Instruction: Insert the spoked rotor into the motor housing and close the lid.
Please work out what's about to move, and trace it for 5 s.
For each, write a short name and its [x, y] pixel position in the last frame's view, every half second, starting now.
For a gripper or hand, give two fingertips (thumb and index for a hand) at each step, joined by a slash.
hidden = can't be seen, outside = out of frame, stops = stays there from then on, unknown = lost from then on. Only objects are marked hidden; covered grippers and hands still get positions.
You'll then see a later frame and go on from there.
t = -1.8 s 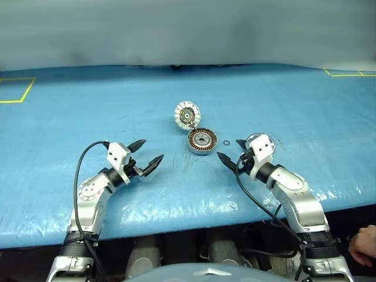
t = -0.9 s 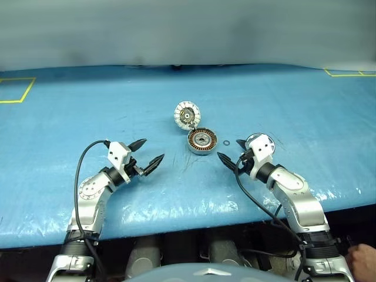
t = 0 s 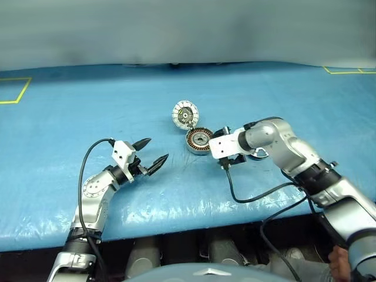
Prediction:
motor housing with copper coils: [200, 140] [199, 140] [199, 140] [199, 140] [199, 140] [202, 142] [195, 151] [187, 156] [179, 159] [172, 162] [171, 162]
round lid with circuit board: [185, 115] [184, 115] [184, 115] [184, 115] [184, 115] [186, 116] [190, 121] [184, 125] [175, 128] [167, 130] [167, 130]
left gripper: [151, 139]/[169, 154] [151, 145]/[169, 160] [153, 146]/[171, 161] [155, 147]/[173, 162] [156, 148]/[173, 163] [155, 148]/[173, 163] [147, 151]/[165, 165] [142, 151]/[161, 165] [139, 151]/[158, 164] [137, 150]/[156, 164] [141, 149]/[159, 164]
right gripper: [213, 154]/[211, 135] [206, 154]/[203, 135] [205, 154]/[201, 134] [204, 154]/[198, 134] [204, 155]/[197, 136] [205, 152]/[201, 141] [194, 164]/[194, 154] [184, 161]/[188, 149] [175, 152]/[184, 139] [184, 147]/[198, 137] [206, 151]/[221, 145]
human hand: [335, 249]/[331, 260] [335, 254]/[333, 266] [334, 257]/[332, 269] [333, 261]/[332, 272] [331, 263]/[330, 275] [330, 266]/[331, 277] outside outside outside [330, 253]/[328, 265] [328, 248]/[326, 261]

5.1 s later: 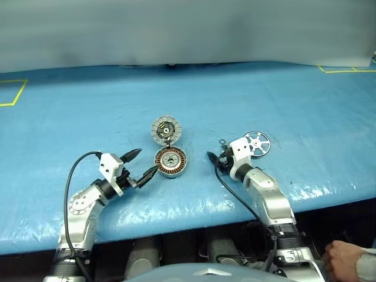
small black ring washer: [222, 142] [222, 140] [220, 141] [193, 139] [180, 146] [172, 155] [170, 156] [168, 153] [169, 154] [169, 158] [169, 158]
left gripper: [142, 149]/[160, 164] [143, 151]/[160, 167] [143, 153]/[160, 169] [146, 155]/[162, 172] [147, 155]/[163, 173] stops
right gripper: [207, 152]/[222, 146] [212, 144]/[226, 139] [216, 141]/[222, 139] [190, 141]/[195, 137] [177, 148]/[182, 143] [170, 157]/[174, 152] [167, 157]/[171, 153] [166, 155]/[170, 151] [167, 155]/[170, 151] [167, 159]/[170, 155] [166, 159]/[169, 155]

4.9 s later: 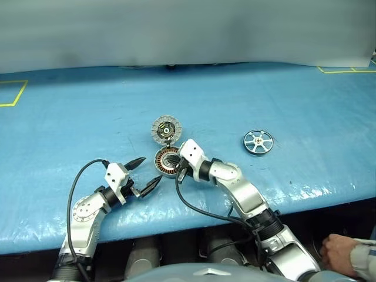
spoked rotor: [259, 143] [259, 143] [259, 143] [256, 142] [251, 142] [244, 140] [225, 138] [206, 139] [197, 139] stops
right gripper: [166, 159]/[169, 156] [167, 158]/[170, 155] [168, 158]/[171, 154] [194, 151]/[198, 146] [227, 150]/[232, 145] [253, 148]/[258, 144] [248, 143]/[255, 138] [237, 142]/[245, 137] [216, 146]/[223, 140] [207, 145]/[214, 138] [199, 144]/[206, 137]
human hand: [325, 241]/[323, 254] [325, 240]/[322, 254] [324, 239]/[321, 253] [310, 213]/[306, 223] [286, 171]/[280, 173] [262, 130]/[250, 128] [233, 127]/[213, 131] [241, 101]/[223, 109] [322, 62]/[305, 61] outside outside

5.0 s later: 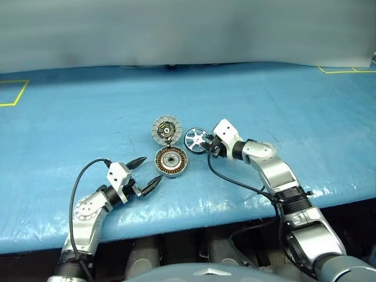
spoked rotor: [197, 140] [197, 145] [197, 149] [181, 152] [178, 152] [175, 156] [175, 157] [172, 159] stops
right gripper: [199, 144]/[206, 137] [200, 150]/[205, 144] [201, 155]/[204, 152] [186, 157]/[188, 154] [183, 157]/[184, 154] [181, 160]/[183, 156] [180, 161]/[182, 157] [177, 163]/[179, 155] [172, 161]/[174, 154] [167, 158]/[169, 154] [168, 148]/[170, 146]

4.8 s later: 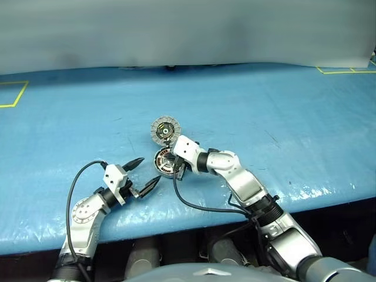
round lid with circuit board: [166, 130] [165, 131] [162, 131] [154, 135] [150, 144] [151, 143] [152, 142] [153, 142] [156, 143] [161, 153] [166, 162]
left gripper: [145, 158]/[161, 175] [144, 157]/[161, 174] [143, 157]/[160, 174] [142, 157]/[159, 175] [142, 157]/[159, 175] [128, 153]/[145, 165] [119, 147]/[133, 153] [130, 138]/[132, 139] [143, 133]/[145, 135] [153, 142]/[156, 144] [164, 150]/[166, 153]
right gripper: [164, 156]/[166, 154] [175, 135]/[177, 133] [181, 120]/[182, 118] [167, 129]/[168, 127] [159, 139]/[159, 137] [180, 140]/[181, 137] [196, 146]/[197, 144] [189, 172]/[191, 170] [186, 174]/[187, 171] [188, 172]/[189, 170] [189, 170]/[190, 169]

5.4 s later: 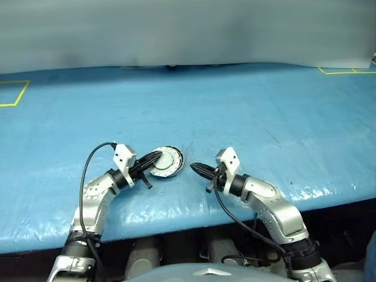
round lid with circuit board: [165, 162] [164, 162] [164, 162] [166, 161] [167, 161] [168, 160] [168, 160] [169, 159] [169, 158] [172, 159] [173, 159]
left gripper: [161, 151]/[163, 153] [144, 156]/[146, 157] [147, 162]/[149, 164] [147, 163]/[148, 165] [147, 164]/[148, 166] [149, 166]/[150, 169] [149, 167]/[150, 170] [149, 169]/[150, 170] [147, 156]/[149, 158] [158, 153]/[160, 156] [159, 155]/[161, 157]
right gripper: [190, 165]/[191, 163] [170, 161]/[174, 154] [157, 169]/[166, 145] [159, 168]/[167, 147] [160, 167]/[169, 149] [162, 167]/[168, 148] [163, 167]/[167, 148] [164, 166]/[168, 147] [164, 165]/[168, 146] [166, 166]/[171, 147] [166, 168]/[173, 147]

